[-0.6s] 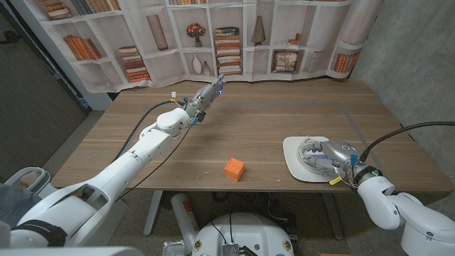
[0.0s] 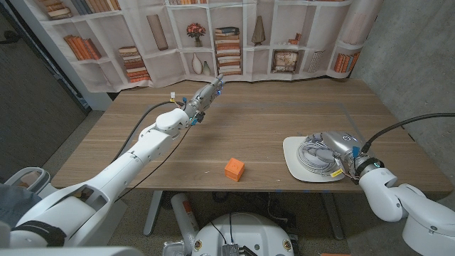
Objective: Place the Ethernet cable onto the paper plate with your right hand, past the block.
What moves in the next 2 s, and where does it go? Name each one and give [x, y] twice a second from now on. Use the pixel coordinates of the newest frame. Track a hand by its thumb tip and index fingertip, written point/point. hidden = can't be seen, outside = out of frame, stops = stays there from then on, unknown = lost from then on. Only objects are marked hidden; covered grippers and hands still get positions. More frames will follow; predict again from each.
right robot hand: [308, 151]/[306, 140] [301, 140]/[305, 130] [300, 134]/[303, 124] [298, 128]/[301, 118] [298, 124]/[300, 114]

